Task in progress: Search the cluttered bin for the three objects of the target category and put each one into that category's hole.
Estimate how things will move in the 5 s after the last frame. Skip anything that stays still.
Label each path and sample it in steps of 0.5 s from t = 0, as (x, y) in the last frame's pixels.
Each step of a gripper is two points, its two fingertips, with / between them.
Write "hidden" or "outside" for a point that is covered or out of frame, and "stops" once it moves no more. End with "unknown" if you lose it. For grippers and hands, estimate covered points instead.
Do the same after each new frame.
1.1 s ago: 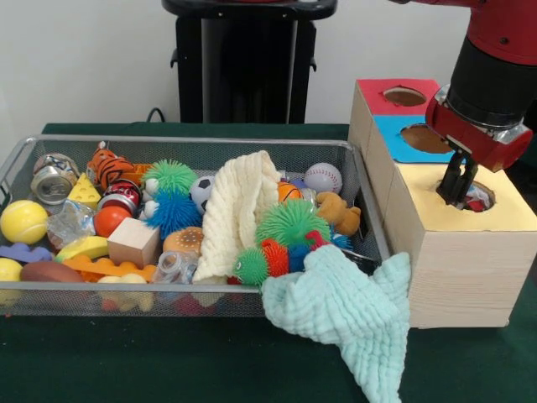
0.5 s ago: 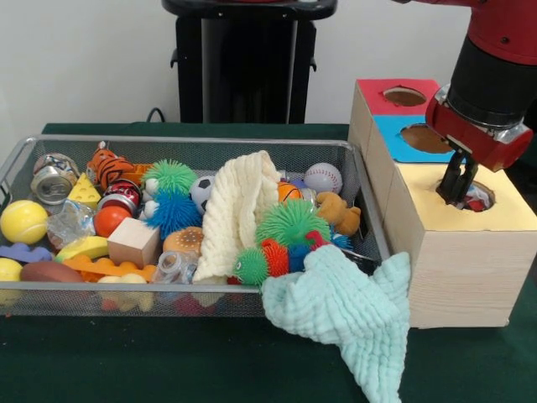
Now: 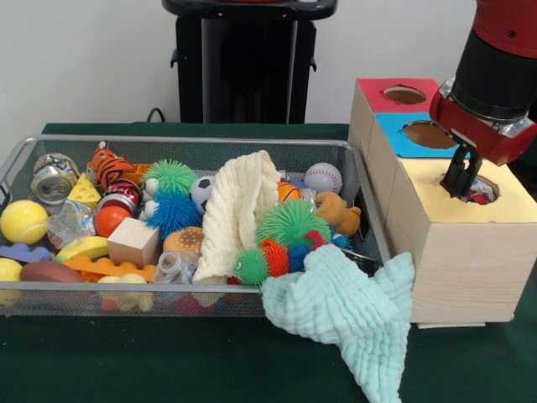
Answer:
wooden sorting box with three colored holes: (449, 202) (451, 193) (450, 191) (448, 201) (446, 211) stops
crushed red and silver can: (477, 193) (482, 175) (481, 172) (478, 188) hidden hidden hidden (474, 212) stops
gripper: (448, 187)/(448, 187) (452, 170)/(452, 170) (450, 165)/(450, 165) (449, 177)/(449, 177) (439, 232)/(439, 232) (437, 247)/(437, 247) (438, 244)/(438, 244) (454, 202)/(454, 202) (491, 165)/(491, 165) (514, 140)/(514, 140) (490, 153)/(490, 153)

